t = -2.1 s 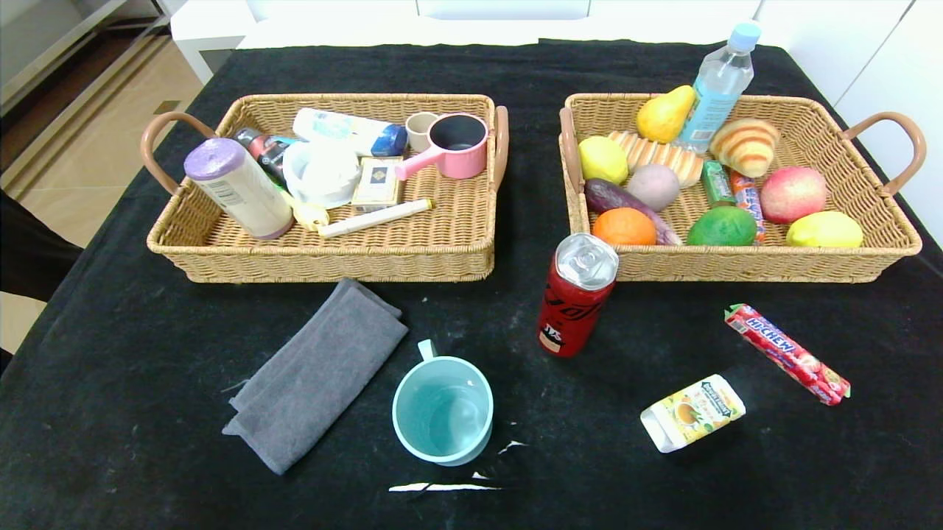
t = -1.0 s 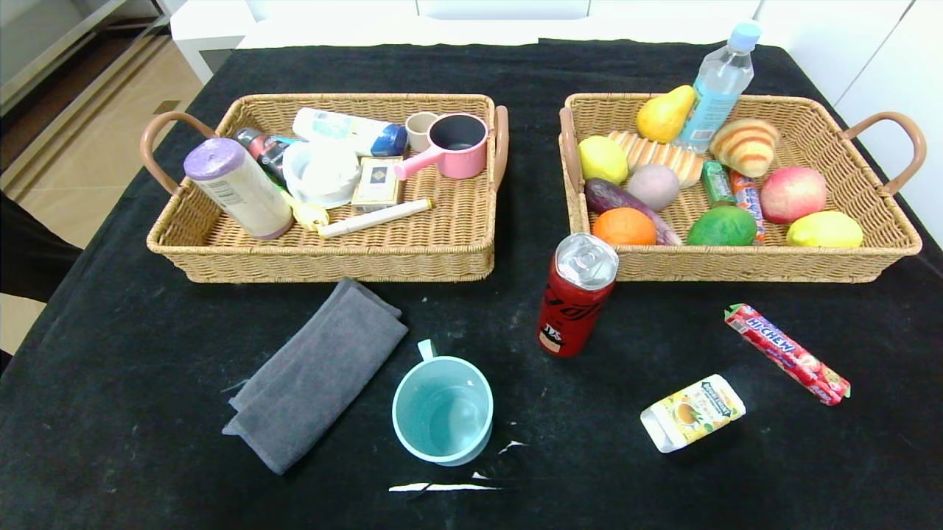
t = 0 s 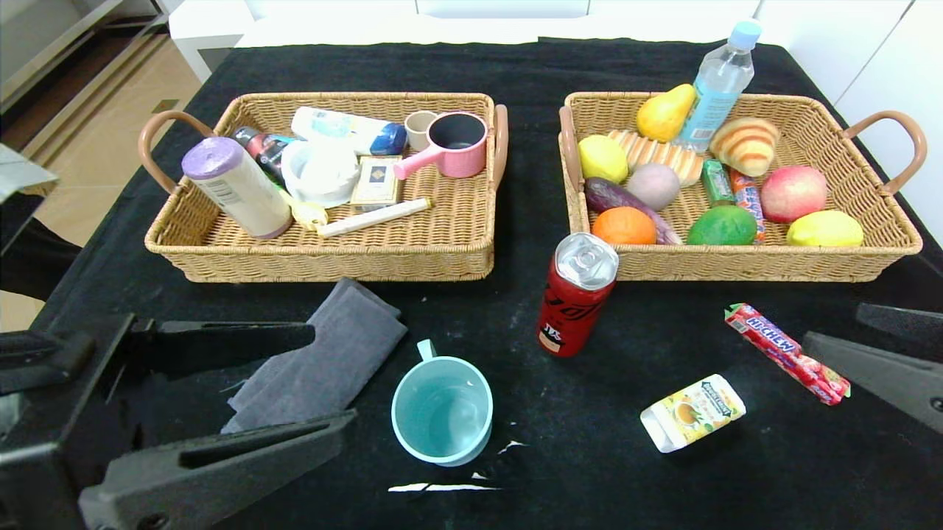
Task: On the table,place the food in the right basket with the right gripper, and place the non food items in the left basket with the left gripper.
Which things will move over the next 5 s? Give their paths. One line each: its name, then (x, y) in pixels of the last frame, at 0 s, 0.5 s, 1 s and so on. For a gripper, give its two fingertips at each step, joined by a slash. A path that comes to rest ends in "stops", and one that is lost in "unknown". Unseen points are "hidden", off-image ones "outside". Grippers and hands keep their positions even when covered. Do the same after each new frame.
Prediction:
left gripper: (314, 333)/(357, 417) (335, 330)/(384, 401) (323, 325)/(373, 397) (317, 329)/(364, 410) (305, 325)/(347, 416) (300, 326)/(338, 427) (298, 328)/(335, 434) (295, 328)/(332, 437) (292, 326)/(329, 437) (294, 328)/(332, 439) (298, 333)/(336, 441)
right gripper: (804, 340)/(858, 311) (777, 337)/(835, 308) (781, 331)/(850, 306) (786, 352)/(871, 320) (776, 341)/(872, 314) (759, 339)/(865, 314) (748, 342)/(859, 318) (740, 347)/(852, 325) (751, 349)/(837, 330) (762, 350)/(821, 335) (771, 351)/(806, 341)

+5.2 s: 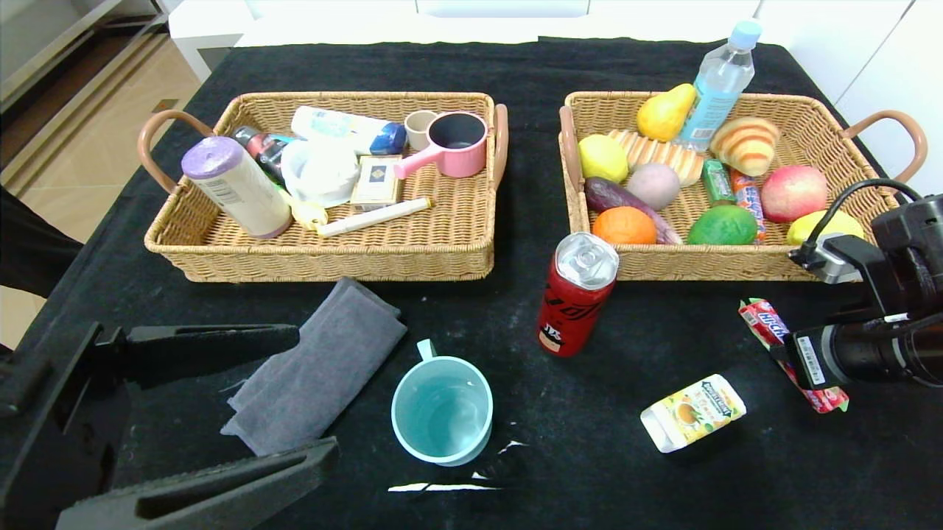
red Hi-Chew candy pack: (793, 355) (821, 349) (804, 290) (764, 204) (724, 137) (682, 155) (659, 186) stops
left gripper: (299, 334)/(337, 442) (301, 334)/(341, 441) (302, 333)/(341, 439) (301, 331)/(341, 437) (301, 330)/(341, 435) (301, 330)/(343, 434) (304, 331)/(344, 435) (306, 333)/(346, 437) (307, 336)/(349, 438) (311, 339)/(355, 440) (318, 344)/(365, 443)
right gripper: (775, 352)/(800, 343) (800, 345)/(828, 336) (784, 286)/(811, 279) (746, 201)/(773, 196) (708, 137)/(735, 134) (673, 141)/(721, 139) (667, 166)/(756, 166) (690, 195)/(799, 203) (701, 242)/(810, 269) (691, 295)/(795, 342) (677, 330)/(777, 396)

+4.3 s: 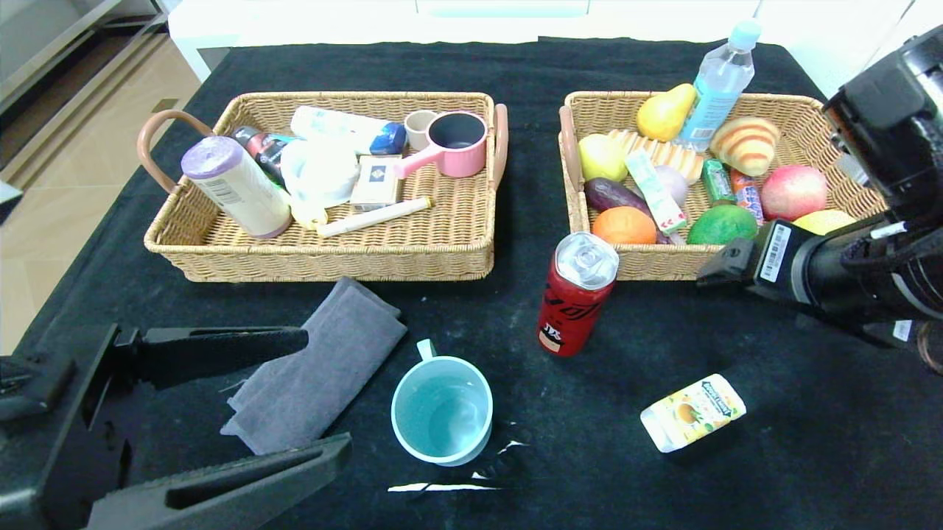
small white bottle with yellow label: (693, 412) (693, 412) (693, 412) (693, 412) (693, 412) (693, 413) (694, 414) (705, 415) (720, 416) (755, 374) (744, 271)
left gripper: (308, 337)/(351, 439) (315, 342)/(360, 441) (322, 347)/(370, 444) (325, 347)/(377, 442) (327, 349)/(377, 443) (325, 348)/(376, 443) (323, 348)/(375, 443) stops
right gripper: (697, 278)/(803, 317) (683, 313)/(785, 370) (669, 349)/(767, 424) (655, 368)/(752, 441) (650, 373)/(745, 444) (655, 382)/(735, 438) (661, 391)/(724, 430) (672, 393)/(733, 427) (685, 393)/(751, 424) (719, 357)/(792, 371) (711, 254)/(780, 266)

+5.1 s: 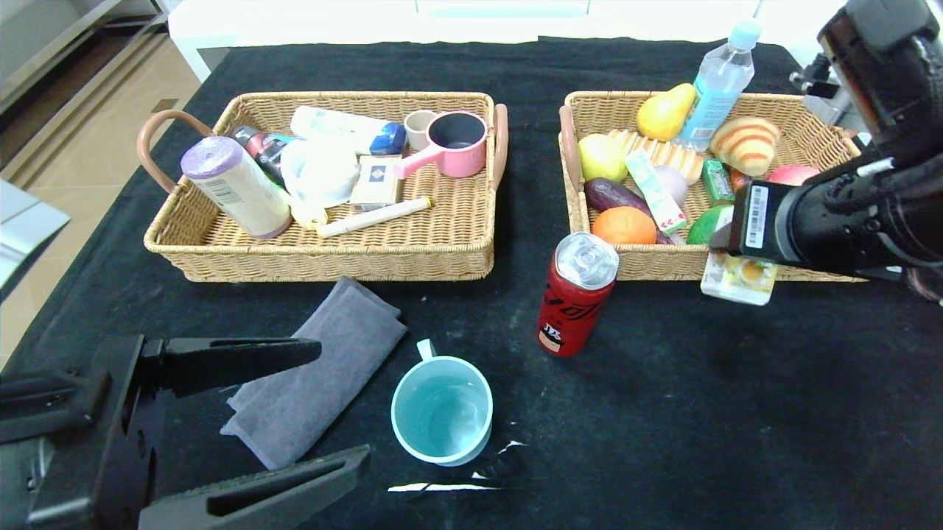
small white bottle with yellow label: (743, 258) (729, 211) (715, 163) (705, 179) (701, 186) stops
right gripper: (710, 240)/(778, 252) (696, 194)/(760, 204) (682, 147)/(743, 156) (672, 156)/(744, 166) (667, 165)/(760, 178) (664, 207)/(768, 211) (669, 292)/(756, 268) (654, 360)/(723, 306) (615, 382)/(679, 309) (575, 362)/(641, 292) (550, 338)/(619, 276)

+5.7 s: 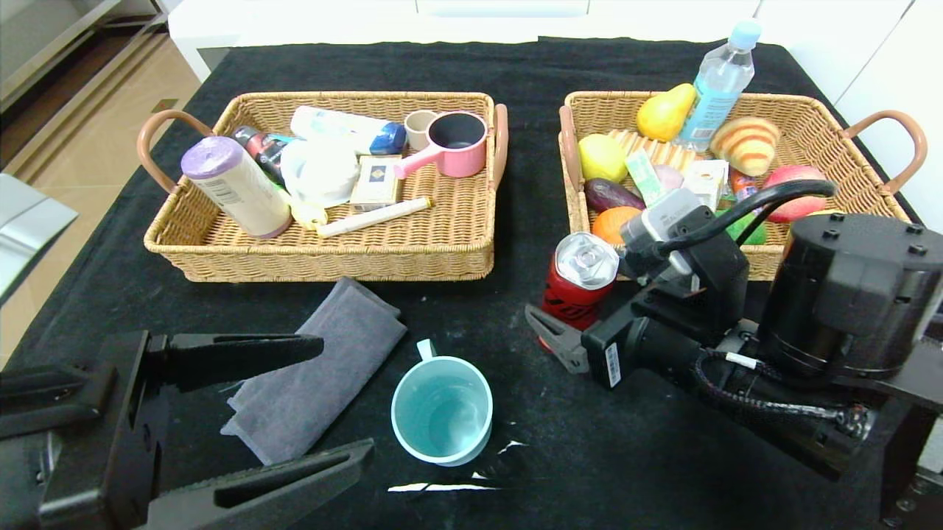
red soda can: (576, 296) (576, 296) (576, 296) (583, 292) (641, 241) (736, 161) (786, 135) (812, 125) (797, 131) (781, 137) (764, 152)
right gripper: (526, 308)/(604, 255) (536, 299)/(603, 261) (536, 299)/(603, 262) (543, 293)/(611, 257) (595, 246)/(675, 211) (684, 163)/(771, 135) (739, 131)/(815, 110) (768, 120)/(836, 102) (754, 125)/(824, 110) (740, 130)/(812, 118) (729, 133)/(814, 118)

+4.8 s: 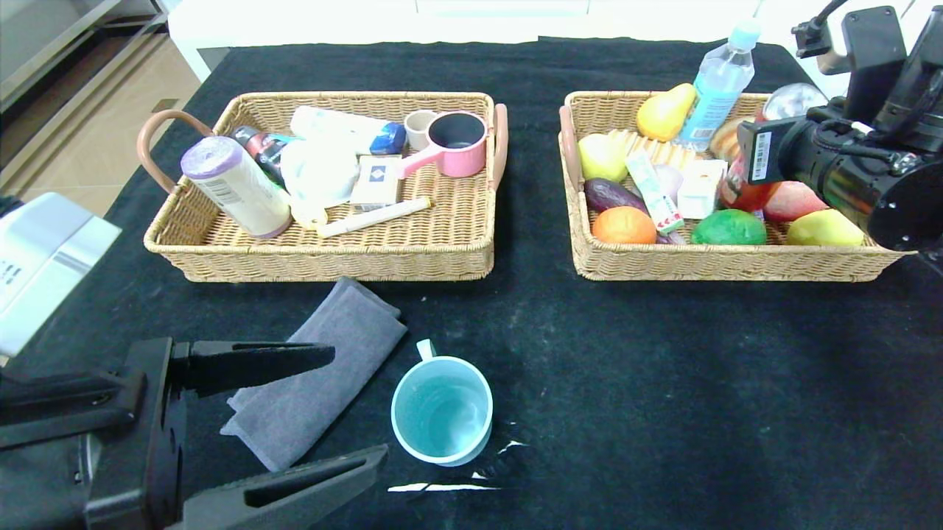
red soda can: (771, 147) (754, 161) (751, 187) stops
striped croissant: (746, 146) (750, 144) (769, 144) stops
red-pink apple: (794, 196) (803, 194) hidden hidden hidden (828, 188) stops
yellow lemon: (825, 231) (828, 232) (844, 230) (847, 228) stops
orange-red wrapped sausage: (748, 203) (766, 209) (779, 205) stops
left gripper: (333, 353)/(387, 448) (334, 353)/(387, 448) (333, 353)/(386, 448) (329, 348)/(383, 436) (325, 343)/(380, 423) (320, 338)/(377, 411) (307, 333)/(374, 399) (297, 330)/(373, 392) (309, 338)/(388, 404) (344, 336)/(423, 400) (368, 337)/(443, 395)
right gripper: (734, 130)/(815, 118) (721, 139)/(811, 120) (713, 146)/(806, 125) (701, 220)/(775, 180) (689, 294)/(744, 235) (679, 364)/(716, 286) (696, 376)/(731, 293) (710, 384)/(745, 298) (719, 374)/(755, 292) (738, 362)/(775, 282) (748, 361)/(784, 278)

